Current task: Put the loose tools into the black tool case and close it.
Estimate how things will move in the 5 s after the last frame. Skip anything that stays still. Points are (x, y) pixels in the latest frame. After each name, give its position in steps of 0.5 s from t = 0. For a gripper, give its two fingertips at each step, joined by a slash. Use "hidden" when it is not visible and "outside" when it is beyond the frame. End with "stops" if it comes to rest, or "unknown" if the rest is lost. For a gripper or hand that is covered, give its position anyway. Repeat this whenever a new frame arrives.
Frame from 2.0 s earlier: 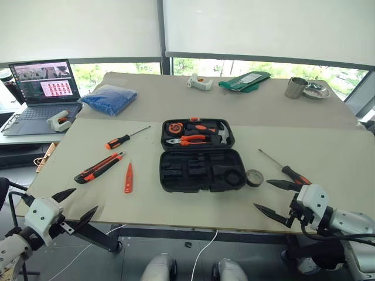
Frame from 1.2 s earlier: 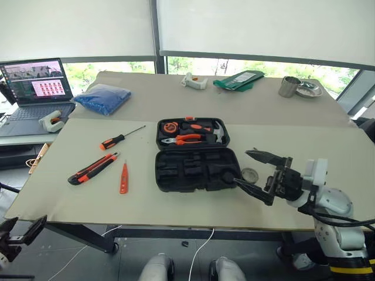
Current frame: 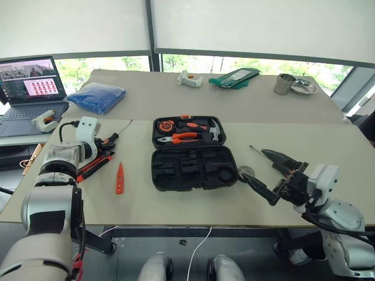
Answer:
small orange and black screwdriver: (114, 138) (140, 143) (167, 149) (180, 152) (182, 152) stops
left gripper: (110, 140)/(115, 144) (134, 144)/(138, 148) (159, 148)/(161, 152) (171, 150)/(172, 155) (184, 149)/(185, 153) (185, 150)/(186, 153) (188, 151)/(188, 154) (180, 152)/(181, 158) (149, 164)/(154, 185) (161, 162)/(166, 188) (162, 163)/(166, 189)
right gripper: (261, 150)/(241, 173) (265, 150)/(248, 173) (269, 149)/(254, 174) (272, 151)/(258, 176) (272, 152)/(258, 176) (272, 154)/(258, 176) (280, 155)/(264, 176) (305, 163)/(285, 180) (338, 177)/(313, 192) (299, 157)/(284, 171) (294, 169)/(286, 176)

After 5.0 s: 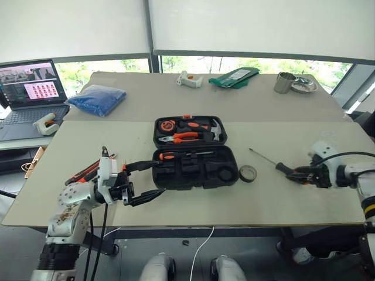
black tool case: (193, 153) (189, 153) (188, 153) (185, 153) (186, 153) (185, 153) (183, 154) (182, 154) (184, 154) (188, 154) (190, 154)
small orange and black screwdriver: (183, 155) (179, 155) (178, 155) (176, 155) (176, 155) (175, 155) (173, 156) (173, 156) (175, 156) (178, 155) (180, 155)
large black and orange screwdriver: (279, 166) (214, 146) (207, 157) (198, 156) (197, 157) (194, 158) (192, 159) (192, 159) (194, 159) (197, 160) (199, 159)
orange voltage tester pen: (123, 179) (118, 180) (117, 181) (115, 181) (115, 181) (114, 182) (113, 183) (113, 184) (114, 183) (117, 181) (120, 180)
orange and black utility knife: (91, 170) (84, 172) (83, 173) (82, 174) (82, 174) (81, 174) (79, 176) (79, 177) (80, 176) (85, 173) (88, 171)
black tape roll: (248, 173) (243, 172) (243, 172) (240, 171) (240, 171) (239, 171) (237, 170) (236, 171) (238, 171) (242, 172) (244, 172)
left gripper: (162, 163)/(166, 189) (135, 150)/(150, 170) (141, 157)/(154, 178) (144, 158)/(158, 179) (145, 156)/(160, 177) (144, 156)/(159, 176) (139, 161)/(154, 181) (112, 173)/(131, 189) (53, 193)/(80, 201) (79, 186)/(106, 190) (102, 181)/(132, 181)
right gripper: (294, 169)/(286, 176) (229, 143)/(229, 153) (219, 149)/(220, 159) (209, 148)/(211, 159) (205, 140)/(206, 153) (197, 138)/(198, 149) (190, 154)/(190, 158) (199, 155)/(199, 165) (229, 155)/(227, 182) (231, 150)/(228, 179) (231, 148)/(229, 177)

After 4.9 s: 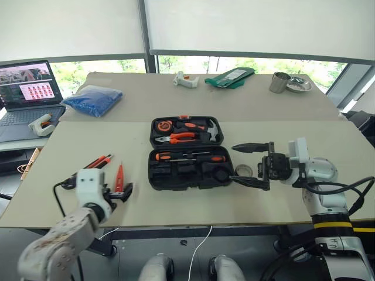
orange voltage tester pen: (120, 180) (121, 179) (120, 179) (159, 164) (176, 162) (176, 164) stops
left gripper: (101, 182)/(131, 183) (109, 177)/(137, 177) (115, 178)/(127, 178) (155, 161)/(159, 169) (171, 157)/(173, 166) (172, 158)/(174, 167) (173, 158)/(174, 168) (172, 150)/(174, 163) (176, 158)/(178, 164) (177, 161)/(178, 165) (147, 167)/(153, 170)
right gripper: (231, 148)/(229, 177) (231, 148)/(229, 177) (233, 149)/(231, 178) (255, 144)/(248, 170) (252, 144)/(245, 171) (250, 146)/(243, 173) (249, 147)/(242, 174) (248, 147)/(241, 173) (247, 148)/(240, 174) (247, 151)/(239, 176) (242, 154)/(236, 181)

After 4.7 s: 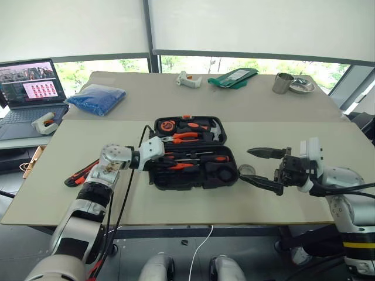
orange and black utility knife: (90, 170) (91, 170) (92, 169) (91, 170) (87, 172) (103, 167) (136, 170) (168, 172) (189, 174) (190, 177) (191, 181)
left gripper: (176, 162)/(178, 165) (127, 170)/(137, 174) (77, 178)/(97, 182) (45, 180)/(71, 186) (81, 162)/(98, 171) (108, 158)/(115, 167) (138, 163)/(144, 172) (168, 167)/(172, 177) (187, 169)/(190, 180) (187, 170)/(189, 177) (187, 170)/(189, 174)
right gripper: (247, 151)/(239, 176) (239, 156)/(233, 184) (231, 162)/(227, 193) (225, 165)/(222, 198) (227, 162)/(222, 193) (237, 162)/(231, 194) (245, 164)/(239, 194) (253, 165)/(247, 194) (257, 165)/(250, 193) (255, 164)/(247, 192) (253, 163)/(244, 190)

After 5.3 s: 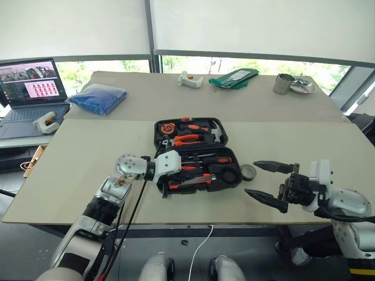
black tool case: (195, 156) (196, 157) (196, 157) (191, 157) (195, 156) (193, 156) (192, 156) (192, 156) (191, 156) (189, 157) (190, 163)
small orange and black screwdriver: (186, 157) (187, 158) (187, 159) (182, 159) (185, 159) (183, 158) (182, 158) (182, 158) (181, 158) (180, 159) (180, 165)
large black and orange screwdriver: (204, 162) (205, 162) (205, 163) (200, 162) (204, 163) (202, 162) (200, 162) (200, 162) (200, 162) (198, 162) (199, 169)
orange voltage tester pen: (179, 170) (179, 171) (180, 171) (175, 171) (178, 171) (176, 171) (175, 171) (175, 171) (174, 171) (173, 171) (172, 178)
orange and black utility knife: (191, 181) (191, 182) (192, 183) (188, 182) (191, 183) (189, 182) (188, 182) (188, 182) (188, 182) (186, 183) (185, 190)
black tape roll: (248, 172) (247, 173) (248, 173) (243, 172) (248, 173) (250, 172) (233, 170) (226, 173) (225, 175) (224, 175) (225, 184)
left gripper: (192, 174)/(193, 178) (193, 176)/(194, 180) (183, 171)/(185, 179) (148, 150)/(153, 176) (147, 157)/(152, 184) (152, 159)/(157, 187) (156, 163)/(160, 191) (154, 167)/(160, 195) (151, 165)/(156, 186) (151, 157)/(152, 164) (152, 160)/(152, 164)
right gripper: (253, 163)/(244, 189) (252, 165)/(243, 191) (271, 172)/(259, 195) (298, 174)/(281, 194) (243, 166)/(238, 187) (246, 170)/(241, 184) (232, 169)/(227, 179) (226, 170)/(223, 180) (225, 164)/(225, 177) (229, 150)/(229, 154) (229, 155)/(230, 159)

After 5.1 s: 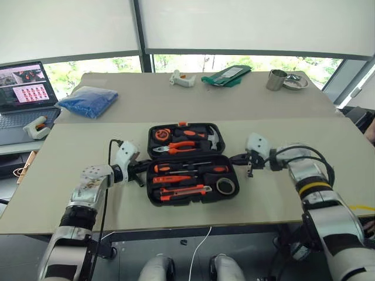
black tool case: (190, 164) (196, 172) (194, 172) (194, 172) (195, 170) (198, 165) (200, 169) (202, 178) (204, 180) (199, 175) (194, 167)
small orange and black screwdriver: (180, 166) (185, 173) (183, 172) (183, 173) (184, 172) (186, 168) (187, 168) hidden hidden hidden hidden
large black and orange screwdriver: (199, 170) (206, 179) (203, 179) (203, 179) (204, 178) (207, 172) (207, 172) hidden hidden hidden hidden
orange and black utility knife: (185, 192) (188, 200) (186, 200) (186, 201) (187, 199) (191, 192) (191, 193) hidden hidden hidden hidden
black tape roll: (226, 186) (231, 197) (229, 197) (229, 198) (230, 196) (233, 188) (233, 188) hidden hidden hidden hidden
left gripper: (152, 161)/(152, 165) (158, 165)/(157, 170) (137, 148)/(152, 155) (159, 147)/(160, 152) (159, 148)/(160, 152) (157, 146)/(158, 151) (154, 153)/(156, 157) (133, 164)/(139, 174) (149, 157)/(151, 161) (157, 161)/(157, 165) (152, 164)/(152, 168)
right gripper: (229, 157)/(230, 162) (237, 167)/(237, 172) (257, 145)/(243, 156) (232, 147)/(230, 151) (225, 148)/(224, 152) (229, 144)/(228, 148) (240, 149)/(237, 153) (264, 169)/(257, 179) (246, 201)/(244, 206) (226, 193)/(225, 196) (220, 176)/(220, 179)

